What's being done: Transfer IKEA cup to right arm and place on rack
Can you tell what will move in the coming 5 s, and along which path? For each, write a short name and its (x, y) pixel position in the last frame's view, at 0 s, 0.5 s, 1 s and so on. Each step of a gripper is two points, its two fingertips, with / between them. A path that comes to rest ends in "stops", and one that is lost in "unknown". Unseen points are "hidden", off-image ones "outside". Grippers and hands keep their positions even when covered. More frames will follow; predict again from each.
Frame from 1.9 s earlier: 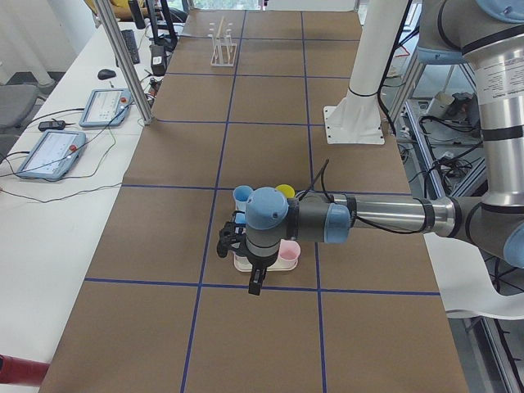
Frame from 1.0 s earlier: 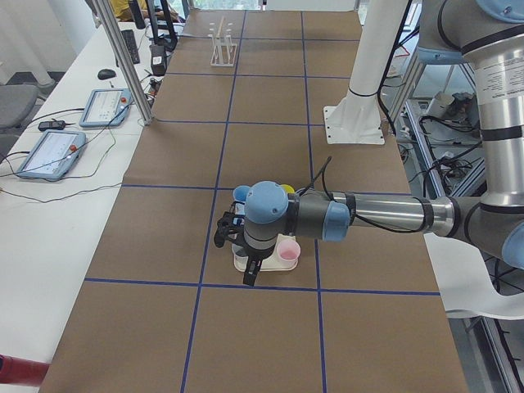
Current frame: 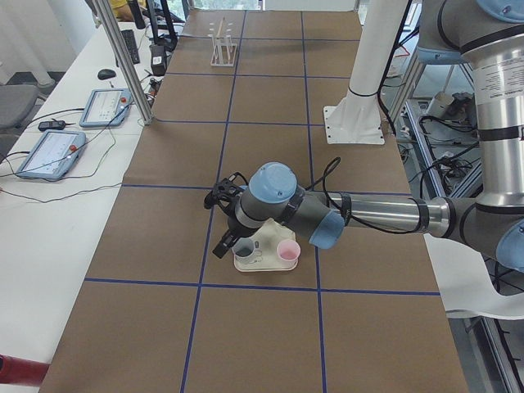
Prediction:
grey cup: (244, 251) (244, 251) (244, 251) (244, 251) hidden hidden hidden hidden (217, 223) hidden hidden
robot's left gripper: (218, 251)/(238, 229) (202, 233)/(225, 214) (212, 237)/(233, 218) (221, 256)/(238, 237) (226, 262)/(242, 243) (229, 261)/(245, 244) (235, 254)/(237, 251) (230, 245)/(230, 244) (214, 237)/(215, 237) (209, 185)/(210, 184) (228, 126)/(228, 125)
robot's right gripper: (261, 2)/outside (257, 6)/(251, 0) (255, 20)/(251, 15) (258, 28)/(253, 23) (258, 28)/(254, 23) (258, 28)/(254, 23) (258, 28)/(253, 23) (258, 28)/(253, 23) (255, 28)/(249, 24) (252, 35)/(243, 32) (252, 49)/(240, 45)

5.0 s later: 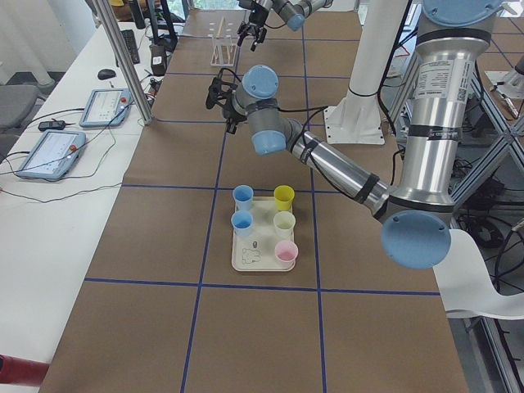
robot's left gripper: (229, 124)/(229, 123) (249, 89)/(249, 88) (259, 78)/(260, 78) (258, 80)/(258, 79) (257, 83)/(257, 83) (260, 86)/(260, 85) (259, 87)/(259, 87) (260, 86)/(260, 86) (260, 87)/(260, 86) (256, 91)/(258, 80) (243, 110)/(247, 89)
robot's right gripper: (252, 50)/(240, 46) (259, 74)/(244, 68) (267, 82)/(249, 77) (273, 87)/(255, 83) (274, 87)/(256, 83) (274, 87)/(256, 82) (273, 86)/(255, 82) (273, 86)/(255, 82) (270, 87)/(257, 84) (270, 87)/(257, 84) (262, 87)/(250, 83)

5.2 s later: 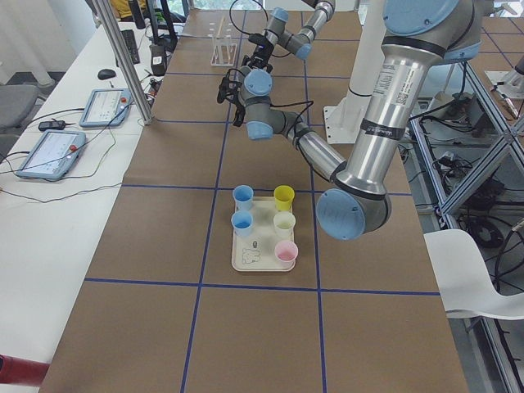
grey cup: (246, 74) (227, 52) (217, 30) (213, 9) (212, 10) (211, 15) (212, 20) (213, 24) (213, 29) (213, 31) (213, 34)
robot's left gripper: (236, 121)/(242, 101) (220, 162)/(233, 145) (215, 186)/(232, 169) (215, 190)/(232, 174) stops
robot's right gripper: (255, 85)/(244, 80) (235, 66)/(225, 58) (223, 29)/(213, 20) (219, 6)/(208, 1) (218, 3)/outside (216, 10)/(207, 7) (217, 14)/(207, 12) (218, 17)/(208, 16) (218, 19)/(209, 18) stops

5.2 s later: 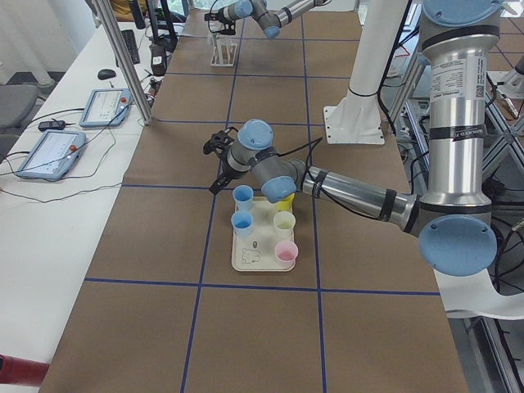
robot's left gripper: (216, 191)/(233, 175) (216, 191)/(233, 175) (217, 195)/(234, 179) (216, 217)/(233, 200) (224, 227)/(238, 210) (229, 238)/(243, 221) (233, 230)/(238, 224) (235, 226)/(235, 225) (225, 212)/(226, 212) (233, 157)/(233, 156) (252, 99)/(252, 98)
robot's right gripper: (219, 22)/(207, 21) (216, 25)/(203, 21) (223, 37)/(209, 26) (236, 50)/(225, 38) (245, 60)/(234, 50) (247, 62)/(235, 52) (248, 63)/(236, 53) (248, 64)/(236, 54) (251, 68)/(239, 59) (255, 80)/(241, 73) (266, 86)/(250, 80)

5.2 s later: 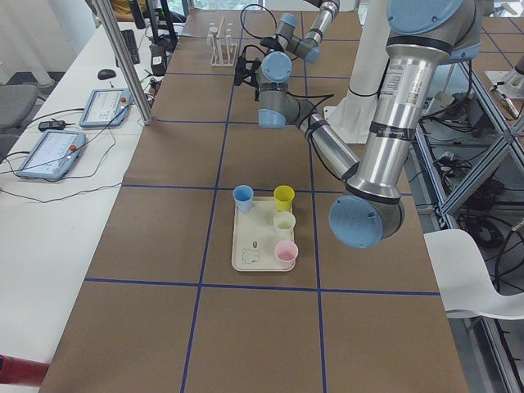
robot's left gripper: (257, 89)/(257, 88) (266, 78)/(266, 78) (267, 80)/(267, 80) (265, 84)/(265, 83) (264, 87)/(264, 86) (265, 88)/(265, 88) (266, 88)/(266, 88) (267, 89)/(267, 88) (267, 88)/(267, 88) (267, 88)/(267, 87) (262, 96)/(265, 78)

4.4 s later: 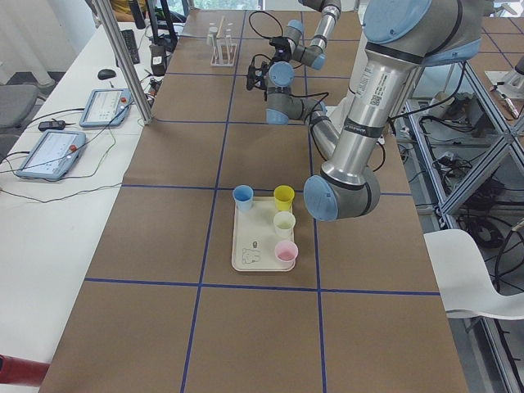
light blue cup: hidden hidden hidden (233, 63) (222, 34) hidden hidden hidden (212, 7) (211, 11) (212, 16)
robot's left gripper: (267, 88)/(267, 88) (263, 95)/(266, 78) (245, 114)/(251, 95) (226, 144)/(238, 128) (211, 166)/(227, 153) (206, 172)/(224, 160) stops
robot's right gripper: (275, 88)/(263, 84) (273, 87)/(261, 84) (257, 86)/(246, 80) (240, 69)/(230, 62) (229, 37)/(219, 29) (223, 6)/(213, 1) outside (219, 1)/outside (218, 6)/(208, 5) (217, 9)/(207, 8) (218, 13)/(208, 12)

